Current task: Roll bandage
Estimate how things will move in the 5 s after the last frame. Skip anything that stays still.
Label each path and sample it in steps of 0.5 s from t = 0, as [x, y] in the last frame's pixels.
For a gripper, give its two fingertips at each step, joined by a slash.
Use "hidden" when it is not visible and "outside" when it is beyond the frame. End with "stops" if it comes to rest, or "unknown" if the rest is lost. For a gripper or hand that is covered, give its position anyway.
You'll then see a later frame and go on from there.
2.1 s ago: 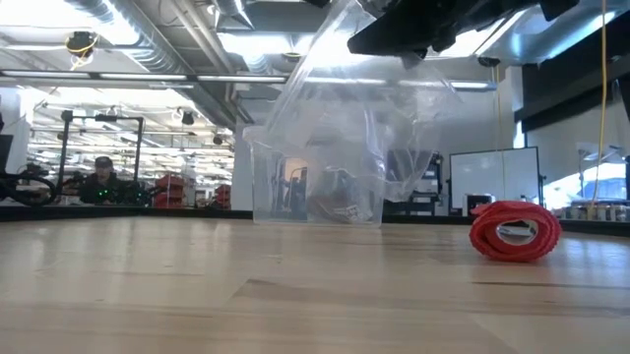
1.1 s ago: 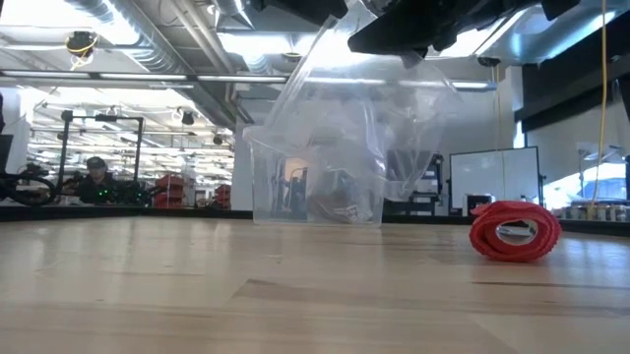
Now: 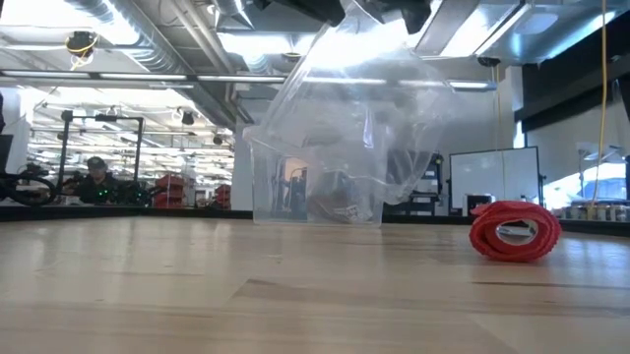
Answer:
clear plastic zip bag: [358, 106] [355, 109] [339, 109] [329, 110] [337, 108] [337, 110] [339, 125] [371, 149] [386, 138] [397, 140] [408, 139]
robot's left gripper: [338, 22]/[339, 21] [338, 22]/[340, 21] [338, 23]/[340, 21] [312, 41]/[314, 39] [275, 65]/[276, 64] [272, 65]/[273, 65] [274, 60]/[276, 58] [332, 67]/[342, 64] [338, 100]/[347, 103] [344, 94]/[346, 96] [361, 88]/[363, 90]
robot's right gripper: outside outside/[339, 5] [340, 17]/[341, 18] [346, 27]/[346, 27] [360, 19]/[360, 19] [366, 21]/[366, 21] [373, 40]/[373, 40] [376, 52]/[376, 52] [383, 38]/[383, 38] [387, 30]/[387, 30] [384, 36]/[384, 36]

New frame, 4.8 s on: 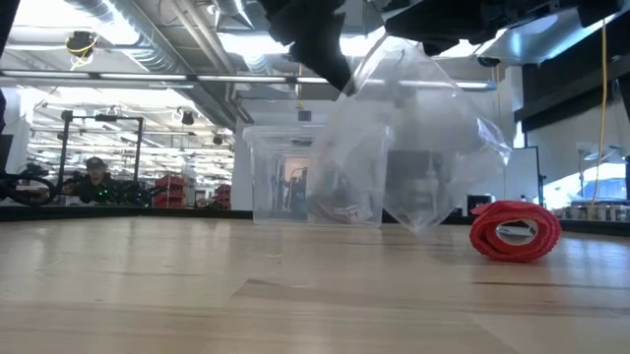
clear plastic zip bag: [404, 141] [415, 137] [400, 139] [378, 139] [361, 136] [341, 134] [319, 132] [297, 130] [287, 125] [280, 118] [273, 117]
red bandage roll: [515, 231] [531, 229] [529, 229] [523, 230] stops
robot's left gripper: [350, 87]/[352, 90] [368, 109]/[370, 111] [356, 88]/[356, 88] [344, 56]/[344, 56] [329, 75]/[329, 75] [331, 67]/[331, 67] [309, 54]/[309, 54] [316, 66]/[316, 66] [323, 62]/[323, 62] stops
robot's right gripper: [387, 29]/[387, 29] [380, 41]/[380, 41] [375, 31]/[375, 32] [384, 72]/[380, 79] [420, 69]/[410, 78] [403, 122]/[397, 126] [372, 141]/[370, 139] outside [326, 42]/[320, 36] [331, 52]/[330, 43] [330, 41]/[327, 35]

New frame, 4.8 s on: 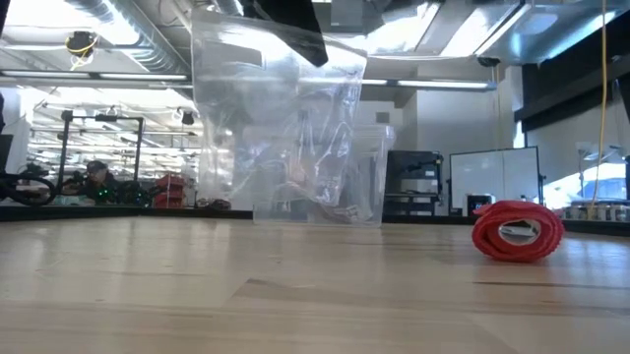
clear plastic zip bag: [276, 114] [270, 120] [265, 127] [271, 137] [280, 149] [288, 160] [288, 165] [288, 167] [288, 164] [295, 160] [306, 157]
robot's left gripper: [323, 63]/[323, 63] [320, 66]/[320, 66] [318, 82]/[318, 82] [323, 77]/[323, 77] [341, 103]/[341, 103] [333, 114]/[334, 114] [288, 118]/[291, 117] [297, 118]/[304, 116] [307, 133]/[308, 133] [326, 86]/[326, 86] [319, 102]/[319, 103]
robot's right gripper: outside [325, 68]/[321, 58] [322, 105]/[317, 93] [331, 131]/[330, 129] [351, 147]/[351, 147] [357, 158]/[356, 158] [365, 169]/[365, 169] [355, 157]/[355, 157] [353, 156]/[353, 155] [353, 154]/[353, 154] [340, 107]/[331, 104]

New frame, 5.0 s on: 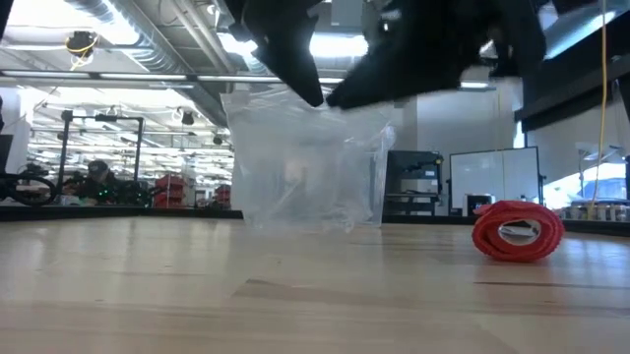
clear plastic zip bag: [306, 157] [306, 157] [306, 157] [308, 156] [309, 155] [338, 104] [360, 61] [352, 70] [375, 82] [352, 102] [335, 115]
red bandage roll: [518, 231] [518, 231] [516, 212] [505, 115] [495, 18] hidden [392, 0] [389, 28] [389, 78] [352, 99] [334, 122]
robot's left gripper: [319, 102]/[319, 103] [319, 103]/[319, 103] [319, 102]/[320, 103] [319, 102]/[319, 103] [324, 94]/[324, 94] [363, 18]/[364, 18] outside outside outside [358, 30]/[359, 29] [336, 41]/[336, 41]
robot's right gripper: [340, 107]/[331, 104] [527, 129]/[456, 124] [559, 208]/[475, 189] [532, 261]/[487, 244] outside outside outside outside [363, 85]/[361, 81] [355, 49]/[349, 59] outside/[357, 27]

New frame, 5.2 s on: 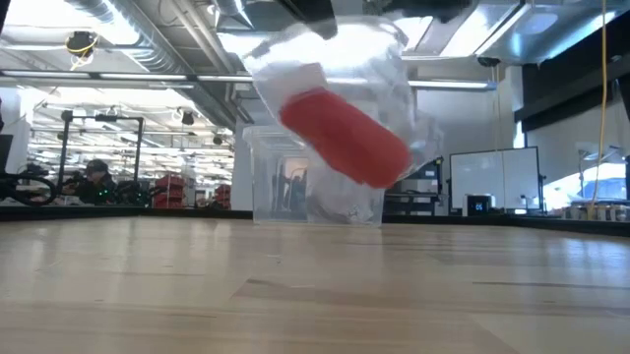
clear plastic zip bag: [340, 113] [342, 111] [348, 105] [353, 96] [364, 108] [366, 110] [352, 112] [350, 104] stops
red bandage roll: [345, 138] [339, 139] [343, 135] [348, 124] [359, 140] [362, 138] [345, 142] [343, 130] [343, 130] [344, 131] [340, 135]
robot's left gripper: [331, 39]/[332, 38] [334, 39]/[334, 39] [355, 27]/[355, 27] [358, 25]/[358, 25] [291, 4]/outside [206, 61]/[201, 69] [218, 66]/[218, 56] [237, 107]/[236, 100] [257, 94]/[257, 89] [252, 101]/[251, 99] [244, 113]/[244, 111]
robot's right gripper: outside/[403, 15] [427, 71]/[400, 90] [415, 48]/[391, 76] [398, 15]/[388, 29] [384, 47]/[383, 48] [380, 48]/[380, 48] [371, 49]/[370, 49] [368, 39]/[368, 39] stops

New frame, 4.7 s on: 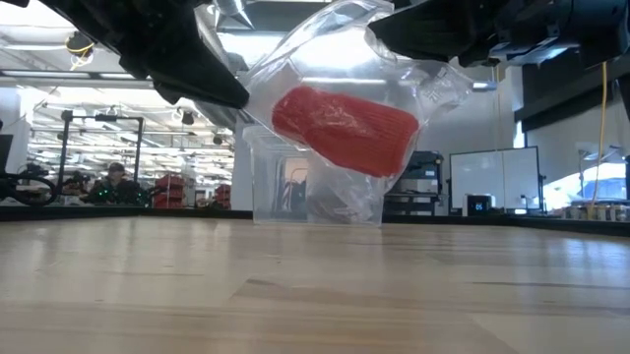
clear plastic zip bag: [352, 104] [348, 109] [345, 114] [297, 131] [309, 124] [302, 130] [298, 133] [296, 134] [297, 133] [303, 132] [304, 134]
red bandage roll: [345, 131] [338, 138] [331, 146] [280, 152] [293, 141] [287, 144] [279, 146] [275, 148] [278, 148] [281, 150] [282, 152]
robot's left gripper: [249, 106]/[248, 104] [247, 109]/[247, 107] [243, 104]/[243, 104] [233, 55]/[233, 55] [239, 54]/[239, 54] [238, 52]/[238, 52] [237, 51]/[237, 51] [237, 52]/[237, 52] [236, 53]/[236, 53] stops
robot's right gripper: [367, 36]/[366, 36] [367, 35]/[366, 35] [371, 50]/[371, 51] outside [260, 2]/[258, 15] [231, 33]/[231, 41] [218, 43]/[219, 51] [221, 44]/[222, 51] [228, 39]/[228, 43] [230, 42]/[230, 45] [233, 48]/[233, 49]

